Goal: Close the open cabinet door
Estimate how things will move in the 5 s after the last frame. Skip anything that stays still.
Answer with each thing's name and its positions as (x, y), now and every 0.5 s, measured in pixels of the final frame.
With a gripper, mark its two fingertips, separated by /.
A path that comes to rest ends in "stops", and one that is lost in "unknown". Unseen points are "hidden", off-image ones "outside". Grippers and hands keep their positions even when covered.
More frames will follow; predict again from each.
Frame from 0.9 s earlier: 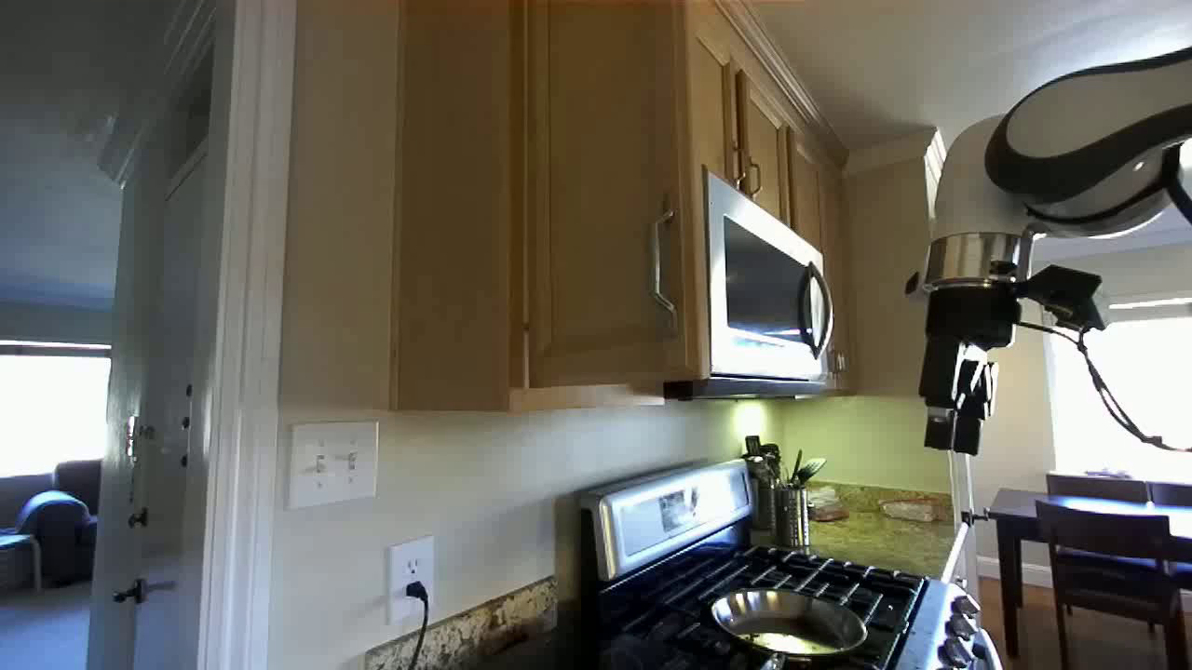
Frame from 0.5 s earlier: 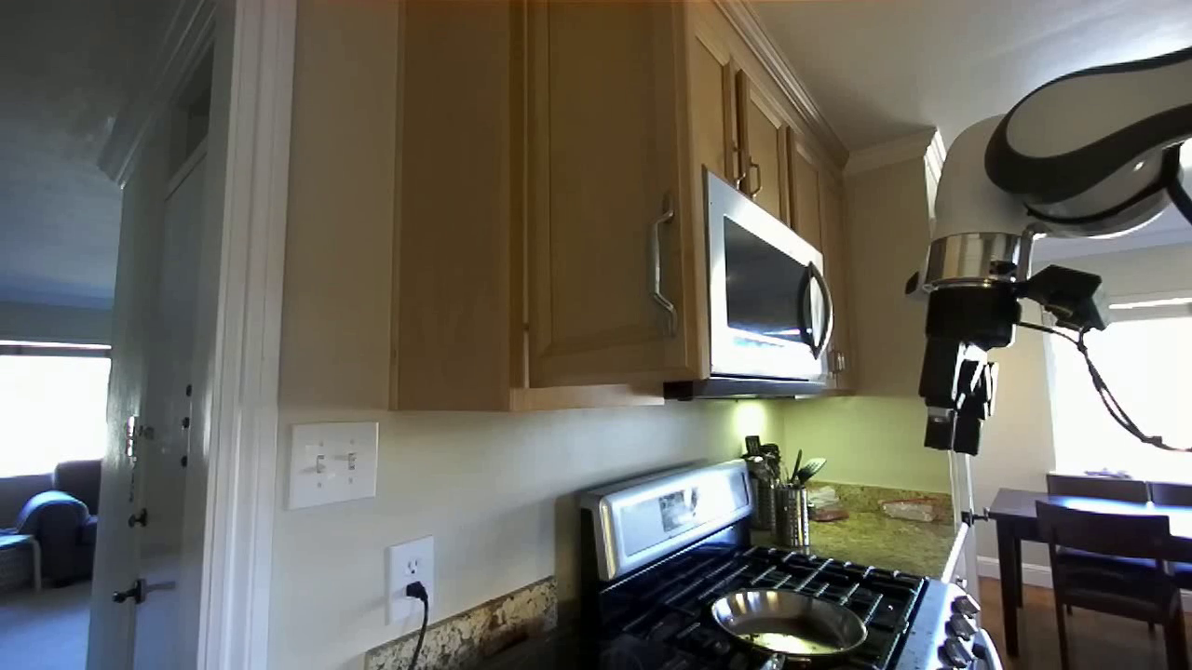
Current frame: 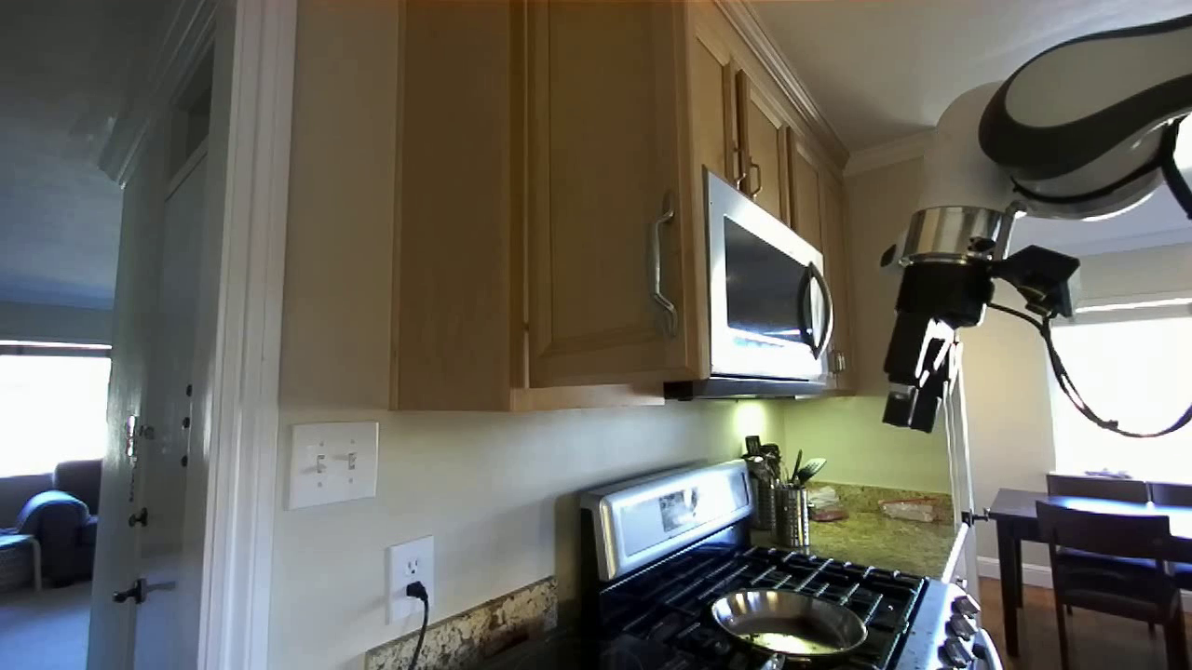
wooden cabinet door: (611, 190) (611, 190) (611, 190) (613, 190) (626, 190) (640, 190) (651, 190) stops
gripper: (917, 427)/(894, 423) (823, 366)/(805, 356) (773, 314)/(758, 291) (750, 272)/(736, 241) (713, 284)/(691, 257) (737, 279)/(716, 258) (799, 289)/(772, 282) (869, 323)/(844, 331) (887, 355)/(885, 361) (803, 328)/(802, 327) (752, 303)/(751, 303)

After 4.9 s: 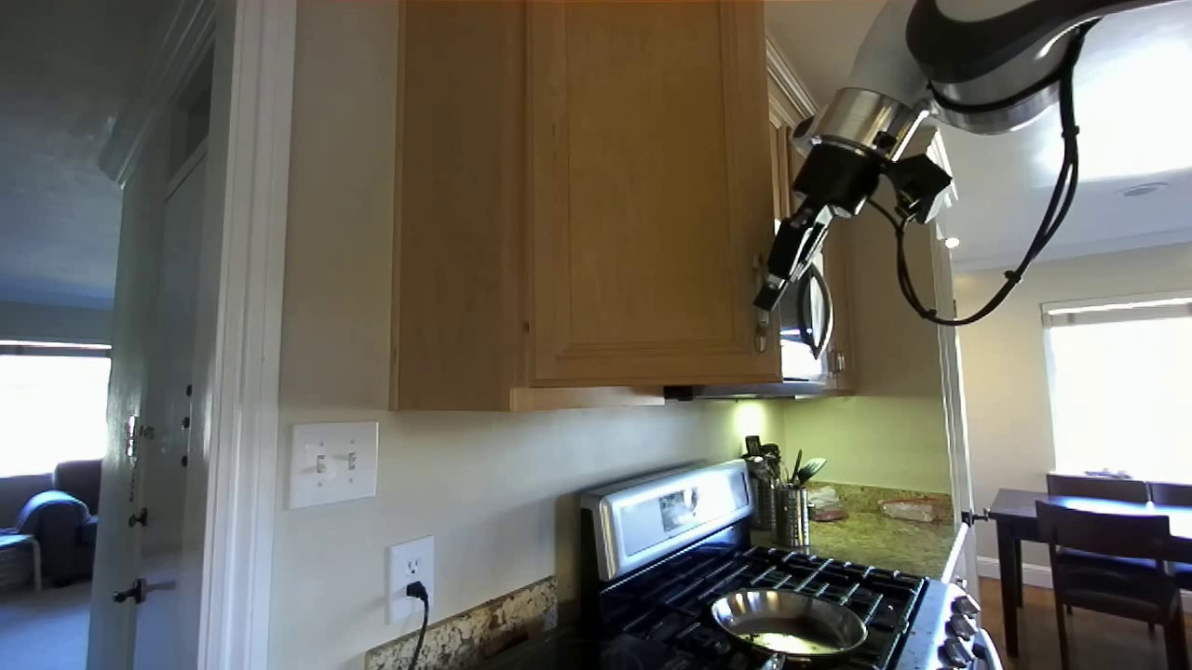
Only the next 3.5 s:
wooden cabinet door: (652, 192) (646, 192) (638, 192) (621, 192) (616, 192) stops
gripper: (761, 307)/(760, 307) (739, 290)/(738, 290) (722, 310)/(720, 310) (680, 323)/(678, 323) (681, 312)/(679, 312) (740, 341)/(726, 339) (821, 407)/(801, 404) (860, 431)/(840, 426)

